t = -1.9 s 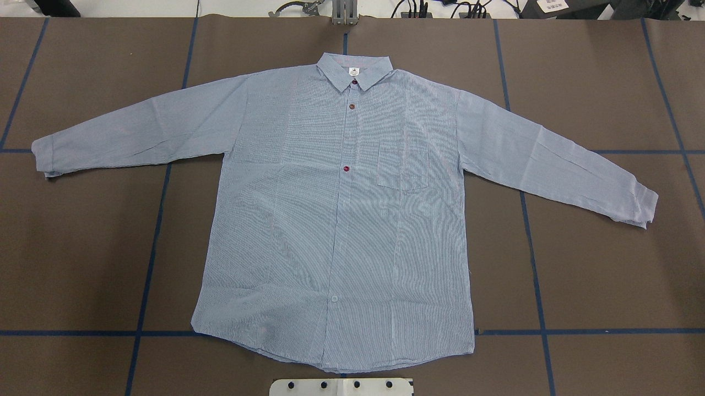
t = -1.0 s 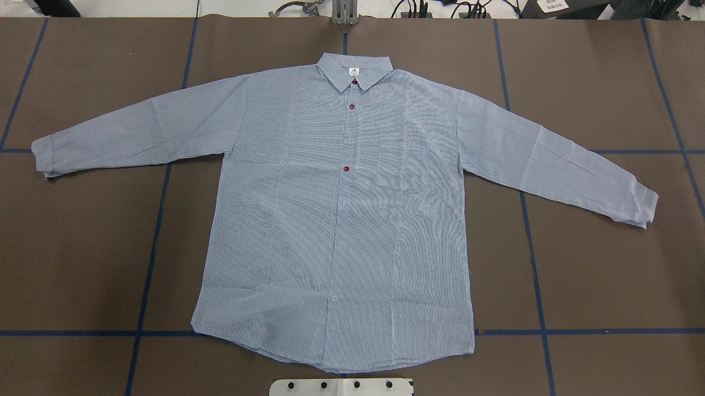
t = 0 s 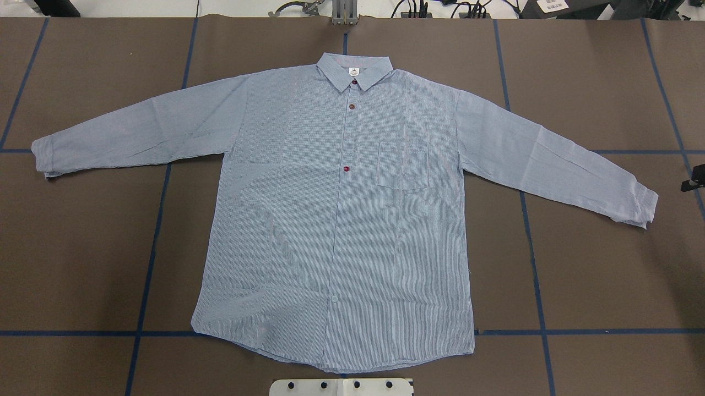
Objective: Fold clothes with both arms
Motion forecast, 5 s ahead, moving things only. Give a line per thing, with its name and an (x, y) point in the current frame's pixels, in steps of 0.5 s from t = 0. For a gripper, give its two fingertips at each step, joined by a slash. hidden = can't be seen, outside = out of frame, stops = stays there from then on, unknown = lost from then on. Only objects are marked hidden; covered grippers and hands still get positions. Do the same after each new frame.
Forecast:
light blue striped shirt: (345, 207) (345, 207) (345, 207) (345, 207) (345, 207) (343, 207) (337, 207) (331, 208) (327, 209) stops
robot's right gripper: (683, 188)/outside (654, 206)/(692, 224) (639, 215)/(674, 230) (630, 215)/(656, 228) (632, 215)/(635, 216) (627, 191)/(628, 192) (537, 134)/(537, 135) (427, 115)/(428, 116) (359, 107)/(359, 108) (324, 109)/(324, 110) (308, 108)/(308, 108)

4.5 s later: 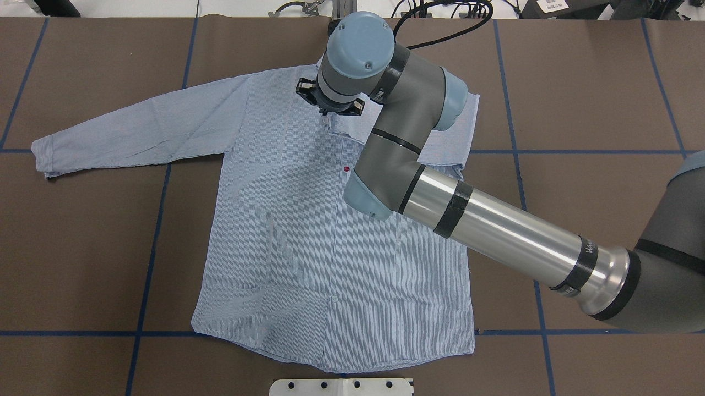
robot's left gripper: outside outside outside outside outside outside/(27, 134) (18, 156)/(46, 153) (30, 155)/(52, 153) (34, 161)/(51, 160) (37, 165)/(44, 165) (47, 157)/(47, 157)
robot's right gripper: (324, 109)/(324, 110) (308, 108)/(308, 108) (303, 107)/(304, 108) (280, 111)/(302, 118) (277, 102)/(317, 120) (370, 90)/(406, 111) (437, 89)/(474, 109) (452, 88)/(488, 107) (455, 86)/(491, 105) (456, 84)/(492, 104) (471, 86)/(507, 106)

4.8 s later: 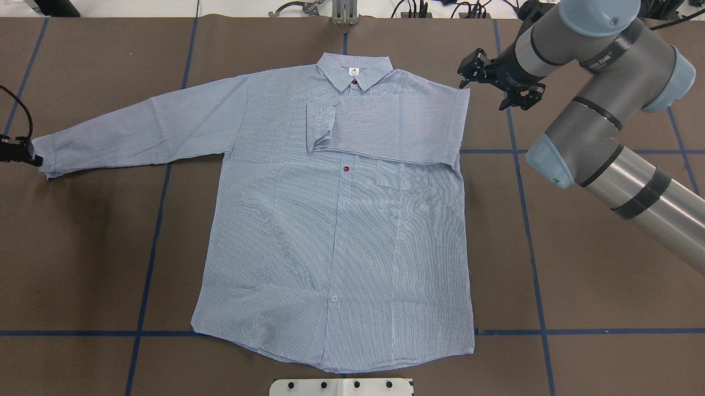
light blue striped shirt: (324, 210) (328, 211) (331, 211) (336, 214) (340, 217) stops
robot's left gripper: (43, 163)/(43, 163) (66, 137)/(66, 137) (163, 98)/(164, 98) (300, 102)/(300, 102) (379, 104)/(379, 104) (397, 122)/(397, 122) (417, 136)/(417, 136) (433, 146)/(440, 144) (421, 148)/(461, 136) (386, 154)/(430, 140) (316, 156)/(359, 146)
robot's right gripper: (463, 86)/(500, 105) (484, 84)/(520, 104) (520, 86)/(557, 103) (577, 90)/(617, 102) (606, 94)/(647, 103) (607, 94)/(649, 103) (608, 94)/(650, 103) (608, 95)/(650, 104) (608, 94)/(650, 104) (582, 123)/(622, 139) (534, 183)/(570, 210)

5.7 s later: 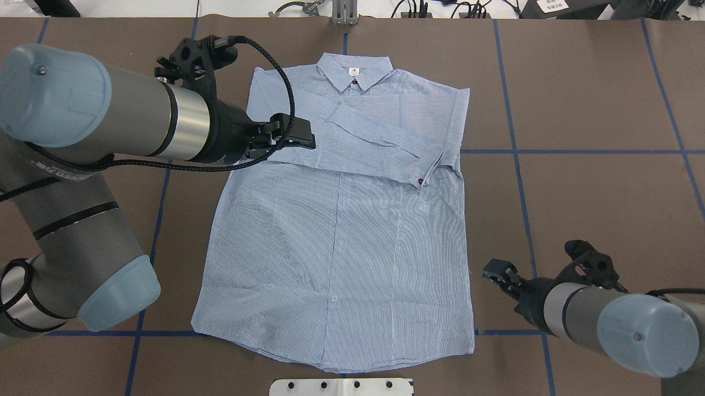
light blue striped shirt: (344, 220) (344, 220) (344, 220) (344, 220) (344, 220) (344, 220) (344, 220) (344, 220) (352, 225) (359, 230) (360, 231)
robot's left gripper: (268, 153)/(312, 142) (263, 155)/(306, 144) (259, 158)/(302, 146) (258, 158)/(301, 146) (258, 159)/(301, 146) (257, 159)/(300, 147) (257, 159)/(300, 146) (254, 162)/(297, 148) (222, 191)/(262, 176) (200, 270)/(242, 255) (207, 323)/(250, 306)
robot's right gripper: (488, 271)/(518, 302) (463, 305)/(490, 338) (451, 316)/(477, 348) (453, 323)/(476, 351) (456, 328)/(479, 355) (459, 332)/(479, 355) (462, 341)/(473, 353) (467, 349)/(468, 350) (484, 351)/(485, 352) (501, 352)/(502, 353) (503, 352)/(504, 352)

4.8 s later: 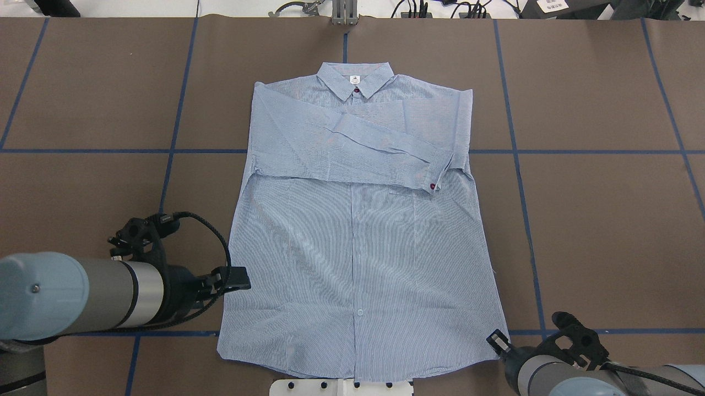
robot's left gripper: (206, 307)/(249, 291) (207, 330)/(247, 313) (210, 345)/(246, 329) (215, 353)/(244, 340) (215, 355)/(242, 342) (218, 357)/(242, 346) (224, 357)/(238, 350) (234, 357)/(235, 357) (236, 358)/(236, 358) (240, 365)/(241, 365) (241, 316)/(242, 316)
robot's right gripper: (503, 352)/(504, 353) (504, 352)/(505, 352) (504, 351)/(505, 352) (505, 351)/(506, 352) (506, 351)/(507, 352) (507, 351)/(508, 352) (508, 351)/(509, 352) (509, 351)/(510, 352) (513, 350)/(514, 351) (517, 337)/(518, 338) (514, 289)/(515, 290)

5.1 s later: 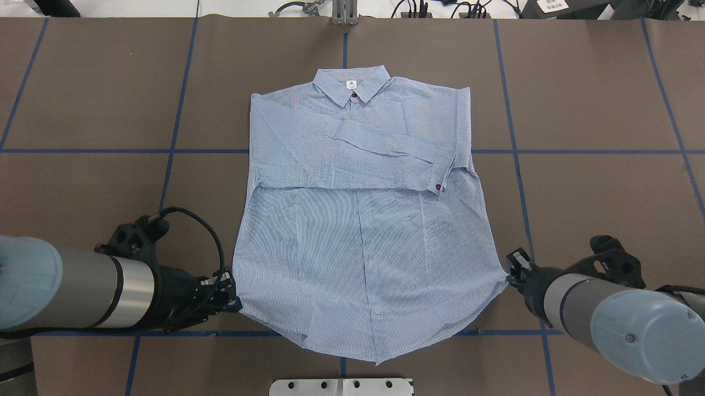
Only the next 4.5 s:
light blue striped shirt: (365, 218) (361, 189) (361, 173) (363, 164) (364, 156) (364, 149) (362, 143) (361, 139) stops
robot's left gripper: (239, 307)/(239, 307) (216, 259)/(217, 258) (228, 215)/(228, 215) (238, 147)/(239, 147) (241, 117)/(241, 117) (253, 102)/(254, 102) (261, 83)/(261, 83) (256, 77)/(256, 77) (254, 77)/(255, 76) (241, 64)/(247, 58)
robot's right gripper: (512, 279)/(513, 280) (505, 228)/(505, 229) (516, 184)/(517, 185) (503, 137)/(503, 138) (496, 104)/(497, 105) (484, 87)/(484, 88) (479, 88)/(479, 88) (478, 86)/(478, 86) (474, 85)/(474, 86) (466, 64)/(475, 85)

